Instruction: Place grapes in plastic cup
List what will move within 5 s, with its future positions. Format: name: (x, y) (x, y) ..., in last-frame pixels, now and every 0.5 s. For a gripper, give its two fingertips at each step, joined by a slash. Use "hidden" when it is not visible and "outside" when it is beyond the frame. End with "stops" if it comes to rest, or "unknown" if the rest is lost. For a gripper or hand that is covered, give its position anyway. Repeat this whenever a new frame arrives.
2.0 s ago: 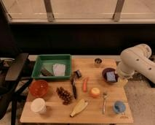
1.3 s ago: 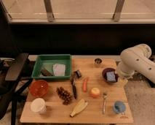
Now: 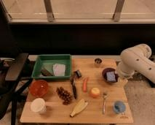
bunch of dark red grapes: (64, 96) (64, 96) (64, 96) (64, 96) (64, 96) (64, 96) (64, 96) (64, 96) (64, 96) (64, 99) (65, 102)
robot's right gripper: (119, 87)/(115, 73) (115, 89)/(109, 74) (100, 89)/(91, 76) (87, 90)/(77, 79) (87, 90)/(77, 79) (76, 91)/(66, 81) (65, 95)/(54, 86) (67, 97)/(56, 89) (71, 97)/(61, 89) (69, 97)/(64, 92) (66, 94)/(66, 93)

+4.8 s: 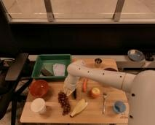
bunch of dark red grapes: (64, 103) (65, 101) (66, 100) (66, 100) (66, 100) (66, 100) (66, 100) (66, 100) (66, 100) (66, 100) (69, 97)
robot's right gripper: (67, 95)/(65, 94) (66, 92)/(66, 91) (72, 86)/(71, 85) (77, 84)/(74, 82) (81, 89)/(71, 77) (79, 90)/(65, 78) (75, 93)/(60, 85) (76, 97)/(61, 88) (73, 101)/(60, 92) (69, 101)/(63, 96) (68, 94)/(68, 93)

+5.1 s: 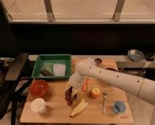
bunch of dark red grapes: (70, 96) (81, 89) (98, 86) (101, 85) (104, 86) (118, 88) (129, 96) (128, 98) (125, 99) (122, 102) (121, 103)
robot's right gripper: (69, 93)/(68, 92) (83, 84)/(82, 83) (101, 82)/(101, 81) (103, 82)/(102, 81) (104, 82)/(104, 81) (121, 86)/(121, 84) (135, 94)/(135, 93) (133, 96)/(133, 95) (130, 98)/(129, 96) (126, 100)/(126, 99) (126, 105)/(124, 98)

